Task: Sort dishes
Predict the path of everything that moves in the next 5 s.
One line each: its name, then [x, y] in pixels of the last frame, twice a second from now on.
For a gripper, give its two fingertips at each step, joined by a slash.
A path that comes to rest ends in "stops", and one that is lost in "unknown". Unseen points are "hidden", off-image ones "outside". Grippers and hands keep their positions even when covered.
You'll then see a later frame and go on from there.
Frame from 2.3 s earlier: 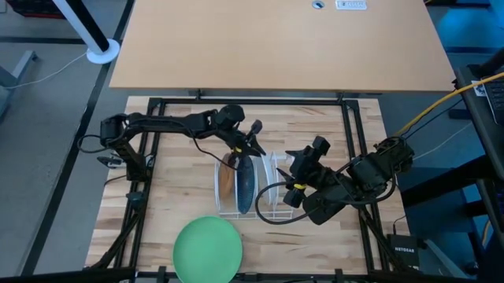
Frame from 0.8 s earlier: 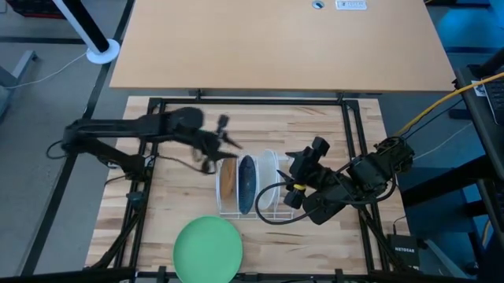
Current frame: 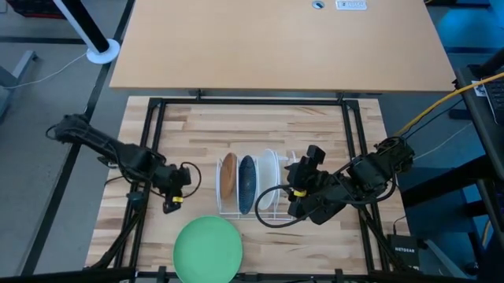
green plate: [207, 251] [207, 251] [206, 249] [206, 249] [194, 259] [209, 241] [232, 216] [255, 193] [278, 176] [283, 170] [283, 168]
robot's left gripper: [182, 196]/[183, 202] [189, 209]/[190, 215] [194, 217]/[194, 222] [197, 220]/[197, 224] [195, 228]/[195, 229] [202, 231]/[202, 231] [226, 194]/[226, 194] [246, 147]/[246, 147] [273, 135]/[273, 135] [280, 138]/[280, 138] [285, 142]/[283, 147]
robot's right gripper: [279, 185]/[285, 168] [278, 185]/[284, 168] [277, 186]/[283, 169] [275, 189]/[281, 173] [272, 191]/[278, 175] [274, 183]/[280, 167] [286, 150]/[295, 134] [297, 128]/[310, 112] [296, 130]/[308, 114] [296, 134]/[307, 117] [296, 135]/[307, 118]

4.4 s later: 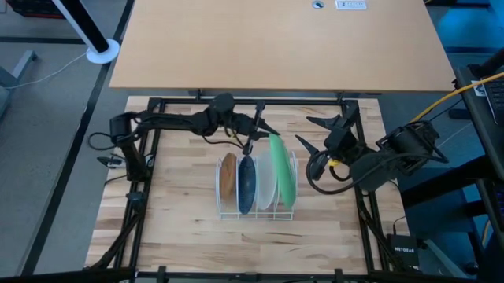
green plate: [283, 171] [283, 168] [283, 171] [283, 179] stops
robot's left gripper: [279, 136]/[279, 136] [284, 142]/[283, 145] [286, 146]/[284, 153] [287, 164]/[285, 170] [289, 159]/[287, 165] [291, 164]/[288, 174] [289, 178]/[286, 186] [284, 176]/[282, 185] [220, 140]/[218, 152] [177, 144]/[176, 155] [190, 156]/[188, 166]
robot's right gripper: [296, 134]/[307, 117] [296, 135]/[307, 118] [295, 137]/[306, 120] [295, 137]/[306, 120] [295, 137]/[306, 120] [295, 137]/[306, 120] [295, 138]/[305, 121] [296, 139]/[306, 122] [313, 139]/[322, 123] [311, 161]/[319, 149] [311, 188]/[316, 176]

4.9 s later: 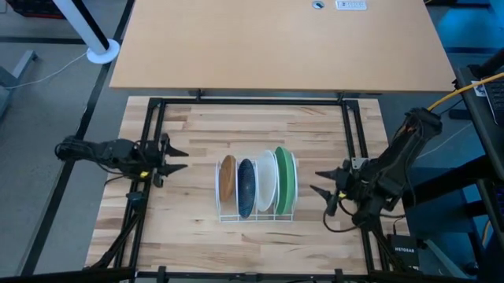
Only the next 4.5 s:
robot's right gripper: [310, 185]/[316, 172] [311, 194]/[315, 182] [310, 220]/[305, 206] [322, 190]/[316, 176] [330, 185]/[325, 171] [326, 191]/[321, 178] [318, 181]/[317, 168] stops

